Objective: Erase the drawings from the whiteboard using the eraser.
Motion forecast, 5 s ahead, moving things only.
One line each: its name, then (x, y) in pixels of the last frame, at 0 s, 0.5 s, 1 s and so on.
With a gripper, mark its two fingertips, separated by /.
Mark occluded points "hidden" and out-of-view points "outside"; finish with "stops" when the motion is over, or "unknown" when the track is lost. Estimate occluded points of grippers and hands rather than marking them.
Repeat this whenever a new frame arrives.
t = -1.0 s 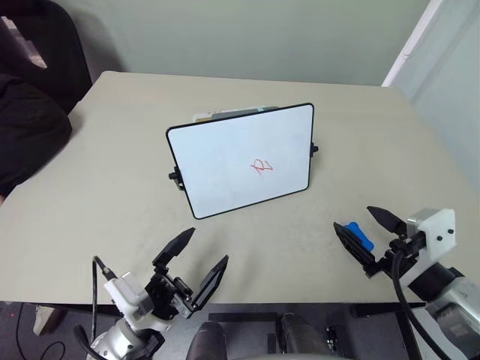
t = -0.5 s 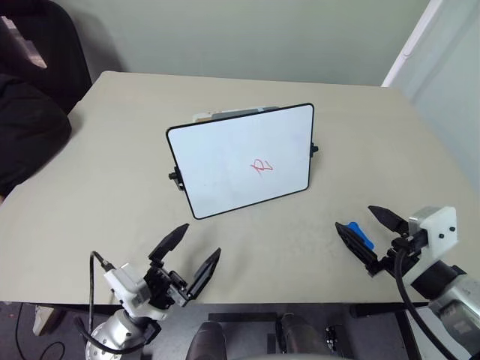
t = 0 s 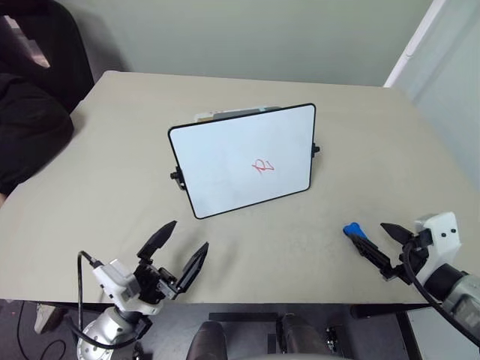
blue bone-shaped eraser: (358, 237) (359, 237) (360, 236) (335, 206) (285, 165) (264, 168) (270, 171) (275, 168) (273, 166) (270, 184) (267, 182)
right gripper: (348, 234)/(380, 223) (353, 238)/(376, 228) (352, 240)/(367, 232) (329, 211)/(341, 204) (280, 170)/(290, 162) (261, 172)/(270, 164) (267, 176)/(276, 168) (272, 172)/(281, 164) (269, 170)/(278, 162) (266, 188)/(275, 180) (263, 187)/(272, 178)

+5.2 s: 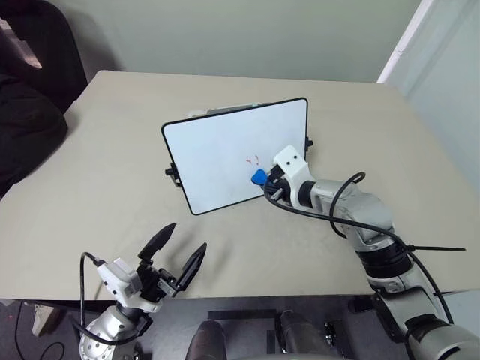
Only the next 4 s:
blue bone-shaped eraser: (265, 182) (264, 179) (260, 171) (255, 161) (255, 165) (265, 155) (296, 166) (337, 200) (337, 227)
left gripper: (176, 223)/(206, 242) (173, 223)/(204, 242) (172, 223)/(202, 241) (172, 223)/(202, 241) (172, 223)/(202, 241) (173, 223)/(204, 241) (176, 222)/(207, 241) (183, 224)/(213, 244) (188, 227)/(219, 248)
right gripper: (262, 186)/(271, 178) (260, 184)/(269, 175) (256, 176)/(265, 167) (252, 165)/(260, 157) (252, 169)/(260, 161) (262, 159)/(270, 151) (291, 170)/(301, 162) (330, 202)/(344, 192) (326, 211)/(355, 200)

